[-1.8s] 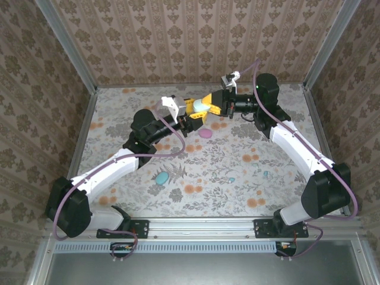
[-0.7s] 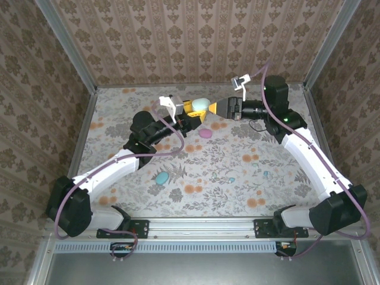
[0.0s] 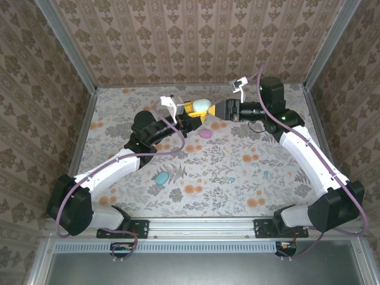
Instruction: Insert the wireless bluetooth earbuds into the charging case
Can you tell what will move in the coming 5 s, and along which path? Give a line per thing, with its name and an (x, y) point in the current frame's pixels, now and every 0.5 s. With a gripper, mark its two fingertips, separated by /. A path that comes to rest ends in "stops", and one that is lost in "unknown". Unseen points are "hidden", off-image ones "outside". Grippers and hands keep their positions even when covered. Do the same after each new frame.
robot's left gripper: (201, 106)/(205, 112) (203, 109)/(206, 115) (203, 109)/(206, 115) (203, 109)/(206, 115) (203, 109)/(206, 115) (202, 110)/(206, 116) (205, 113)/(208, 119) (202, 110)/(206, 115) (197, 110)/(201, 116) stops
robot's right gripper: (209, 110)/(214, 111) (209, 105)/(214, 106) (209, 108)/(214, 107) (209, 113)/(214, 111) (209, 114)/(214, 113) (208, 109)/(213, 109) (206, 103)/(212, 103) (221, 101)/(227, 100) (243, 136)/(248, 140) (253, 159)/(261, 164) (250, 157)/(258, 162)

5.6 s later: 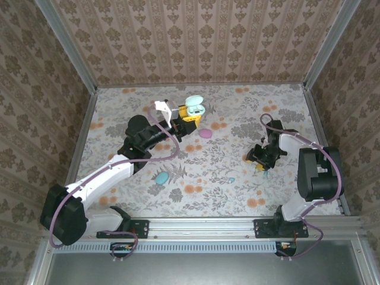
mint green earbud: (254, 165) (250, 167) (248, 168) (248, 168) (248, 168) (248, 168) (248, 168) (249, 168) (226, 147) (218, 136) (215, 128)
robot's right gripper: (248, 162)/(256, 167) (243, 163)/(251, 167) (245, 161)/(252, 164) (245, 165)/(252, 166) (244, 166)/(250, 167) (245, 167)/(250, 168) (245, 167)/(250, 168) (246, 167)/(250, 168) (224, 145)/(226, 146) (216, 132)/(217, 134) (215, 125)/(215, 127)

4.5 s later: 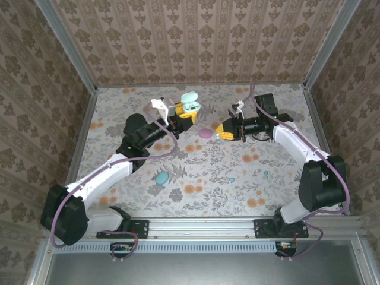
mint green charging case: (191, 103) (191, 105) (188, 106) (182, 105) (182, 107) (185, 109) (186, 110) (186, 110) (188, 111) (190, 113) (191, 114)
mint green earbud: (218, 136) (215, 128) (211, 125) (206, 127) (205, 125) (203, 116) (200, 117) (201, 119) (200, 118) (199, 117) (197, 115)
robot's left gripper: (191, 107)/(195, 112) (191, 108)/(195, 114) (190, 112)/(195, 117) (181, 108)/(186, 113) (182, 110)/(186, 116) (185, 112)/(189, 118) (186, 114)/(190, 119) (186, 114)/(190, 119) (189, 117)/(193, 123) stops
robot's right gripper: (216, 132)/(217, 134) (215, 125)/(215, 128) (207, 122)/(207, 124) (204, 123)/(204, 126) (203, 120)/(204, 123) (202, 112)/(202, 114) (199, 112)/(199, 114) (200, 115)/(200, 117) (198, 111)/(199, 113) stops

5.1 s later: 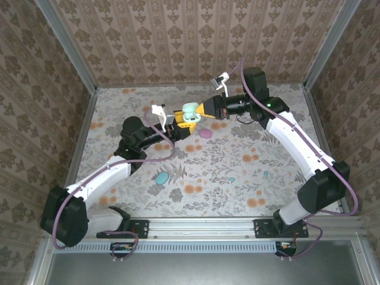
robot's right gripper: (196, 112)/(197, 112) (197, 114)/(198, 115) (198, 114)/(200, 115) (198, 112)/(202, 114) (200, 112)/(204, 113) (201, 112)/(204, 113) (201, 112)/(203, 114) (202, 111)/(205, 112) (201, 116)/(206, 116) (202, 115)/(205, 115) (202, 113)/(205, 113)

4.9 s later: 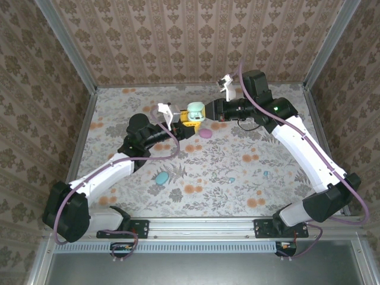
mint green charging case: (196, 112) (191, 109) (177, 108) (177, 110) (178, 110) (179, 111) (179, 111) (179, 111) (176, 111) stops
mint green earbud: (200, 116) (195, 113) (182, 111) (182, 113) (183, 113) (184, 113) (184, 113) (184, 113) (181, 113) stops
mint green earbud: (214, 175) (214, 175) (214, 175) (214, 175) hidden hidden hidden (206, 173) stops
robot's left gripper: (196, 116)/(199, 122) (190, 113)/(195, 118) (177, 112)/(182, 117) (177, 113)/(182, 118) (178, 114)/(183, 118) (179, 114)/(184, 119) (179, 115)/(184, 119) (178, 114)/(183, 119) (175, 114)/(180, 119) stops
robot's right gripper: (202, 113)/(205, 113) (225, 120)/(230, 120) (215, 164)/(221, 165) (212, 171)/(219, 172) (210, 175)/(216, 177) (207, 174)/(213, 175) (205, 171)/(211, 173) (204, 172)/(211, 174) (200, 170)/(206, 172) (201, 171)/(207, 172) (202, 173)/(207, 173)

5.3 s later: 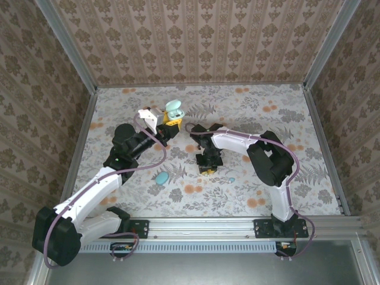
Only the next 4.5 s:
mint green charging case: (175, 110) (179, 110) (187, 112) (196, 115) stops
mint green earbud: (179, 113) (183, 113) (191, 115) (198, 119) hidden hidden hidden hidden hidden hidden
mint green earbud: (207, 174) (207, 148) (205, 128) (200, 119) (197, 119) stops
robot's left gripper: (175, 114)/(180, 119) (177, 115)/(182, 120) (187, 117)/(192, 121) (197, 119)/(201, 124) stops
robot's right gripper: (204, 173)/(208, 173) (204, 150)/(207, 151) (205, 123)/(206, 124) (197, 114)/(198, 115) (197, 116)/(199, 117) (195, 113)/(197, 114) stops

